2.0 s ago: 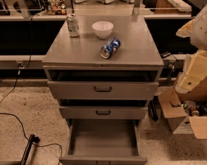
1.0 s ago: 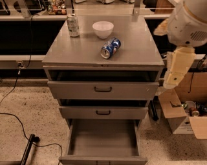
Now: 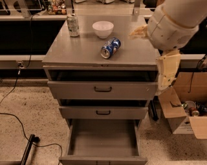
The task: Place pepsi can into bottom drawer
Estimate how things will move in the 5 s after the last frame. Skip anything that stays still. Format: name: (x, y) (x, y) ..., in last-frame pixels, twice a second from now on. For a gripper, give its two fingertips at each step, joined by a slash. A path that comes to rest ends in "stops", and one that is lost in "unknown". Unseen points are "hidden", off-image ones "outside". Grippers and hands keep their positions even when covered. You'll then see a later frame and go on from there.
blue pepsi can: (111, 48) (111, 48) (111, 48) (111, 48) (111, 48) (111, 48) (111, 48) (111, 48) (110, 48) (109, 49) (116, 50)
robot gripper: (129, 37)/(161, 90) (116, 37)/(156, 78) (109, 38)/(154, 73) (113, 40)/(157, 66) (112, 39)/(154, 61) (110, 38)/(147, 58) (107, 37)/(141, 55) (99, 38)/(132, 55) (98, 41)/(125, 56) (100, 46)/(117, 56) (108, 47)/(121, 57)

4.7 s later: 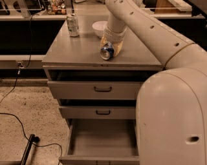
blue pepsi can: (109, 49) (119, 50) (131, 59) (139, 70) (137, 78) (134, 89) (129, 107) (126, 119) (128, 117) (131, 114) (133, 114)
robot gripper: (101, 47)/(115, 56) (112, 46)/(125, 58) (126, 54)/(136, 68) (136, 64)/(142, 81) (134, 72)/(139, 89) (132, 84)/(135, 100) (128, 102)/(128, 118) (126, 114)/(124, 130) (129, 112)/(126, 126) (130, 109)/(127, 123) (131, 109)/(129, 122)

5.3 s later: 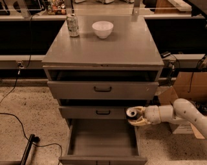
blue pepsi can: (133, 114) (131, 123) (127, 132) (126, 133) (126, 134) (125, 134) (123, 135) (122, 135) (120, 137) (117, 139) (116, 140)
robot gripper: (131, 109)/(129, 122) (129, 118)/(127, 131) (126, 127)/(124, 140) (125, 128)/(123, 140) (125, 128)/(123, 140) (124, 129)/(122, 140) (121, 130)/(119, 141) (120, 130)/(118, 141) (119, 132)/(116, 143) (116, 134)/(114, 146) (116, 135)/(114, 146)

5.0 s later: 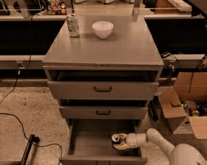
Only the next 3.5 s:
blue pepsi can: (116, 140) (117, 140) (117, 140) (119, 139) (120, 139) (120, 139) (119, 140) (120, 146)
robot gripper: (116, 135)/(114, 146) (116, 135)/(114, 147) (116, 135)/(114, 147) (118, 134)/(116, 145) (119, 134)/(117, 145) (119, 134)/(117, 145) (119, 135)/(116, 146) (119, 131)/(118, 153)

